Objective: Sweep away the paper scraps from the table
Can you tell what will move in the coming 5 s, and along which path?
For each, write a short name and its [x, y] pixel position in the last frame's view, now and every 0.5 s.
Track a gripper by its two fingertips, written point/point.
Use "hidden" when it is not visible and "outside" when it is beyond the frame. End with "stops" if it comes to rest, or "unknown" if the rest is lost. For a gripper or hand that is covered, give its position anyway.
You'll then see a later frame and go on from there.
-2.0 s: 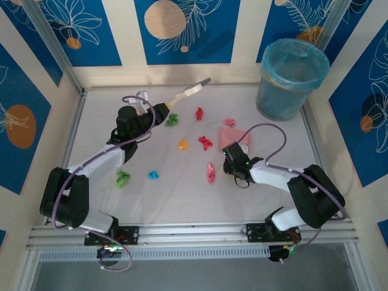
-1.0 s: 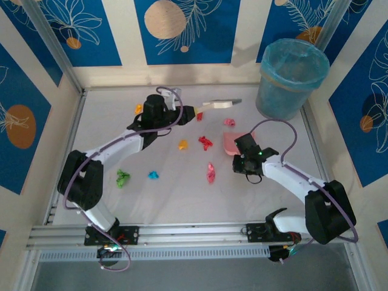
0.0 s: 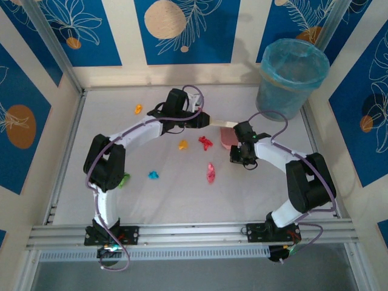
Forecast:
white hand brush: [227, 124] [229, 119] [235, 120] [240, 125] [238, 127] [228, 120] [201, 101] [167, 86] [167, 87] [173, 92] [177, 95]
pink dustpan: [235, 139] [237, 139] [238, 140] [238, 140] [239, 140] [240, 138] [242, 132] [242, 109] [259, 74] [283, 53] [293, 45]
small pink paper scrap: hidden [241, 125] [240, 127] [238, 132] [236, 142] [237, 140] [236, 135] [234, 113] [251, 79] [277, 61] hidden
robot's left gripper: [209, 122]/[211, 122] [206, 122]/[209, 122] [219, 111]/[222, 111] [222, 125]/[225, 125] [218, 124]/[221, 125] [208, 121]/[211, 121] [177, 112]/[180, 112] [148, 108]/[152, 107] [148, 108]/[151, 107] [153, 111]/[156, 110] [157, 113]/[160, 112]
robot's right gripper: [235, 159]/[239, 160] [236, 159]/[240, 160] [237, 160]/[241, 161] [237, 160]/[241, 161] [237, 161]/[242, 162] [238, 160]/[242, 160] [240, 159]/[245, 160] [238, 138]/[243, 139] [251, 101]/[255, 103] [272, 74]/[275, 78] [283, 59]/[282, 64]

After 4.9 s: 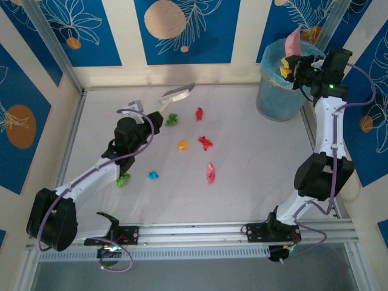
white hand brush: [177, 95] [179, 94] [180, 94] [180, 94] [176, 92] [171, 93] [197, 99] [200, 121] [200, 171] [204, 184] [215, 167]
pink dustpan: [293, 44] [293, 46] [295, 42] [291, 40] [252, 72] [235, 126] [236, 143] [250, 142] [252, 142] [252, 144] [259, 145]
long pink paper scrap: [211, 173] [211, 173] [211, 173] [211, 173] [211, 173] [211, 173] [211, 173] [211, 173] [211, 173] [211, 173] [220, 158]
robot's left gripper: [156, 113]/[159, 112] [158, 111]/[161, 110] [159, 111]/[162, 110] [159, 111]/[162, 110] [157, 111]/[160, 110] [152, 113]/[155, 111] [178, 115]/[182, 114] [183, 131]/[186, 131] [173, 172]/[177, 174] [181, 182]/[185, 184] [204, 165]/[208, 166]
robot's right gripper: [282, 61]/[281, 66] [281, 54]/[279, 59] [284, 55]/[282, 60] [280, 51]/[278, 56] [239, 100]/[242, 102] [234, 157]/[238, 157] [236, 167]/[241, 168] [245, 165]/[249, 166] [246, 165]/[250, 166] [246, 166]/[250, 168] [255, 163]/[259, 166]

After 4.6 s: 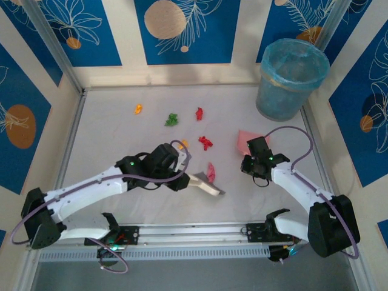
white hand brush: [205, 184] [218, 163] [231, 141] [238, 127] [244, 109] [240, 115] [237, 130] [217, 128] [198, 126] [185, 131] [183, 145]
pink dustpan: [252, 145] [261, 145] [270, 145] [267, 145] [249, 147] [242, 145] [243, 145] [243, 144] [243, 143] [247, 131] [258, 104]
long pink paper scrap: [211, 173] [223, 154] [235, 135] [238, 126] [237, 124] [237, 124] [238, 135] [237, 138] [236, 141] [240, 134] [254, 111]
robot's left gripper: [184, 180]/[188, 181] [207, 161]/[211, 163] [222, 139]/[226, 140] [218, 124]/[223, 125] [224, 107]/[228, 108] [222, 109]/[226, 110] [220, 123]/[224, 123] [213, 133]/[216, 133] [190, 125]/[194, 125] [152, 147]/[156, 148] [157, 164]/[161, 165]
robot's right gripper: [246, 166]/[250, 168] [258, 163]/[262, 165] [263, 166]/[266, 169] [257, 166]/[260, 169] [244, 168]/[247, 170] [240, 166]/[244, 168] [240, 166]/[244, 167] [239, 167]/[244, 168] [239, 165]/[243, 166] [240, 163]/[244, 164] [244, 145]/[248, 147]

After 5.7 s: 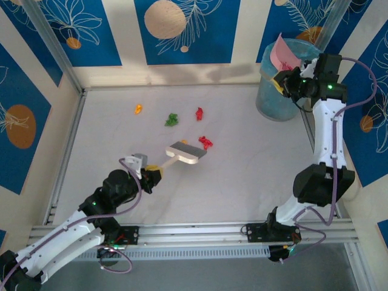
white hand brush: [183, 153] [183, 153] [183, 153] [180, 152] [172, 149] [176, 145] [195, 135] [202, 143] [208, 151] [205, 151] [196, 147]
pink dustpan: [284, 57] [288, 51] [291, 44] [281, 52] [239, 115] [222, 165] [213, 160] [214, 159] [216, 158] [219, 156] [224, 153]
wide red paper scrap: [206, 143] [206, 143] [206, 143] [206, 143] [206, 143] [206, 143] [207, 144] [212, 151] [217, 158] [217, 160] [218, 156]
robot's left gripper: [158, 167]/[162, 168] [159, 167]/[163, 168] [159, 167]/[163, 168] [158, 166]/[161, 167] [146, 164]/[149, 165] [156, 157]/[160, 156] [178, 138]/[182, 138] [188, 135]/[193, 135] [195, 145]/[199, 146] [185, 153]/[189, 154] [172, 150]/[176, 151]
robot's right gripper: [273, 79]/[275, 83] [283, 61]/[282, 66] [286, 57]/[283, 62] [271, 66]/[271, 70] [237, 154]/[240, 156] [230, 188]/[234, 188] [220, 180]/[225, 180] [222, 180]/[226, 179] [222, 180]/[226, 179] [224, 180]/[228, 179] [227, 177]/[231, 176]

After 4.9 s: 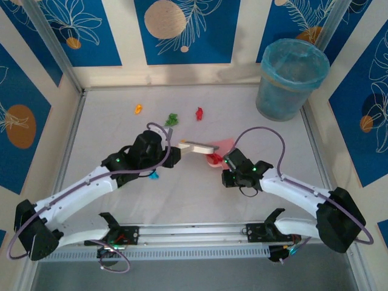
white hand brush: [198, 148] [191, 141] [192, 141] [192, 141] [191, 141] [191, 141] [191, 141] [177, 135] [164, 132] [172, 129] [190, 121]
pink dustpan: [221, 155] [234, 145] [246, 118] [263, 87] [287, 54] [293, 48] [284, 39] [252, 72] [218, 124] [209, 141] [211, 141]
wide red paper scrap: [215, 158] [227, 148] [240, 122] [260, 94] [290, 69] hidden hidden hidden hidden hidden hidden
robot's left gripper: [176, 151]/[180, 152] [169, 153]/[173, 153] [171, 154]/[174, 155] [170, 154]/[174, 155] [169, 154]/[173, 155] [170, 154]/[174, 155] [171, 154]/[174, 155] [161, 152]/[164, 153] [146, 152]/[150, 151] [149, 151]/[153, 151] [174, 130]/[179, 129]
robot's right gripper: [226, 178]/[230, 178] [235, 172]/[239, 173] [243, 169]/[247, 170] [251, 115]/[255, 117] [277, 71]/[278, 76] [284, 59]/[282, 64] [281, 54]/[280, 59] [235, 92]/[238, 94] [220, 150]/[224, 151] [214, 163]/[218, 163] [218, 162]/[222, 161]

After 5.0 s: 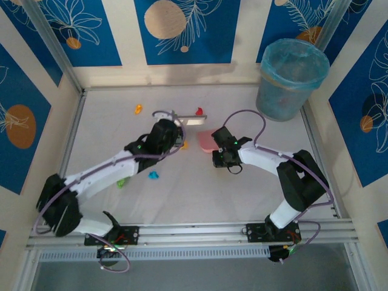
white hand brush: [190, 121] [197, 123] [205, 125] [212, 127] [209, 122] [206, 117] [176, 125] [165, 130] [159, 131] stops
pink dustpan: [211, 141] [211, 141] [211, 140] [212, 139] [212, 139] [212, 139] [218, 134] [243, 102] [279, 52] [291, 35] [289, 36]
narrow red paper scrap: [199, 114] [201, 120] [203, 126] [206, 132] [209, 138] [213, 143] [218, 139] [241, 109] [275, 62] [292, 46] hidden
robot's left gripper: [175, 129]/[179, 129] [188, 104]/[192, 103] [194, 111]/[198, 110] [196, 126]/[199, 125] [199, 131]/[202, 130] [185, 122]/[188, 120] [154, 134]/[158, 132] [149, 153]/[153, 152] [144, 151]/[148, 151] stops
robot's right gripper: [218, 162]/[222, 161] [218, 160]/[222, 160] [217, 161]/[222, 161] [217, 161]/[221, 160] [217, 161]/[221, 161] [217, 160]/[221, 160] [221, 158]/[225, 158] [232, 152]/[236, 152] [262, 86]/[267, 89] [278, 58]/[279, 63] [281, 50]/[279, 55]

